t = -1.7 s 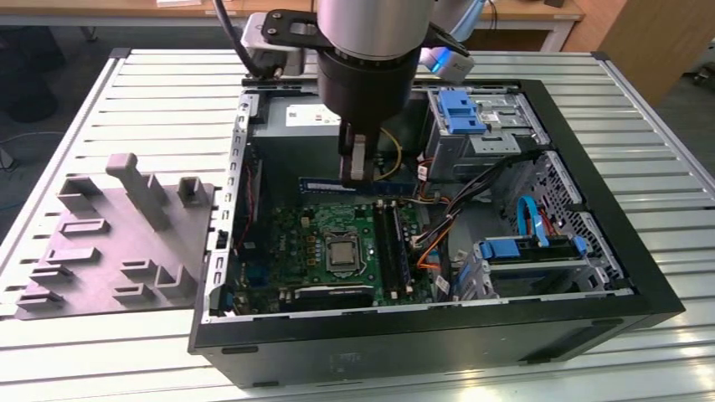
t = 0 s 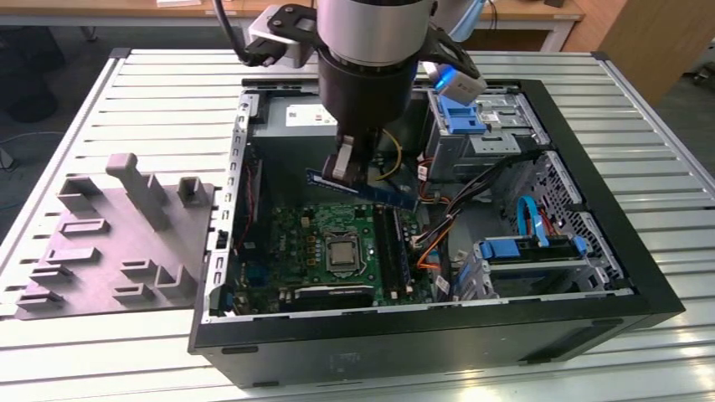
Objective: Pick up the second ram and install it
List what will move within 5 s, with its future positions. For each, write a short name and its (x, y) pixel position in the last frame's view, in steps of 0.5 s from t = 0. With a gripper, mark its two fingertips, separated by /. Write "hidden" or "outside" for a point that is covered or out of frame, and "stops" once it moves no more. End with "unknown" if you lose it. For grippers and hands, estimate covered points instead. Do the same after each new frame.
blue RAM stick: (360, 190) (361, 191) (361, 192) (362, 194) (362, 196) (363, 197) (364, 199) (364, 200) (365, 202) stops

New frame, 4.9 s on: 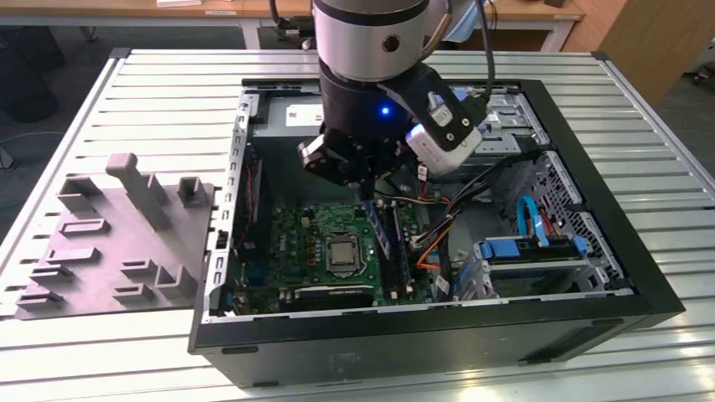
blue RAM stick: (366, 205) (367, 207) (367, 208) (367, 209) (368, 210) (368, 212) (369, 213) (374, 214) (380, 216) (385, 219) (388, 223)
gripper: (367, 201)/(366, 202) (368, 203)/(367, 203) (369, 204)/(368, 204) (369, 205)/(368, 206) (369, 206)/(368, 206) (370, 208)/(369, 208) (370, 208)/(369, 208) (374, 208)/(373, 209) (382, 209)/(381, 209) (388, 211)/(387, 211) (389, 215)/(388, 215)

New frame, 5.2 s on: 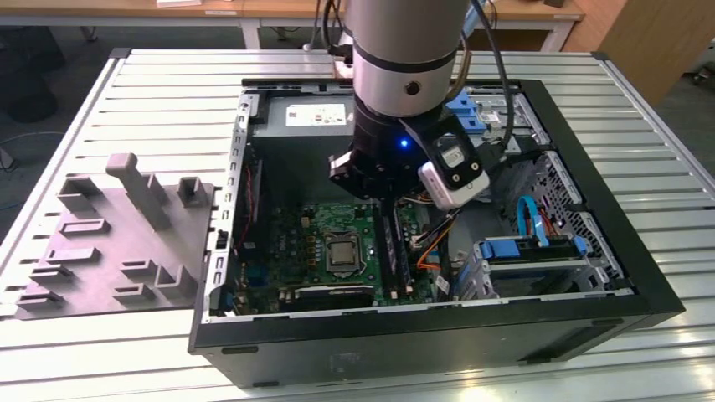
blue RAM stick: (388, 224) (388, 226) (391, 228) (394, 230) (395, 231) (395, 233) stops
gripper: (389, 217)/(388, 217) (389, 220)/(388, 221) (392, 223)/(391, 223) (395, 226)/(393, 226) (395, 227)/(394, 227) (396, 229)/(395, 229) stops

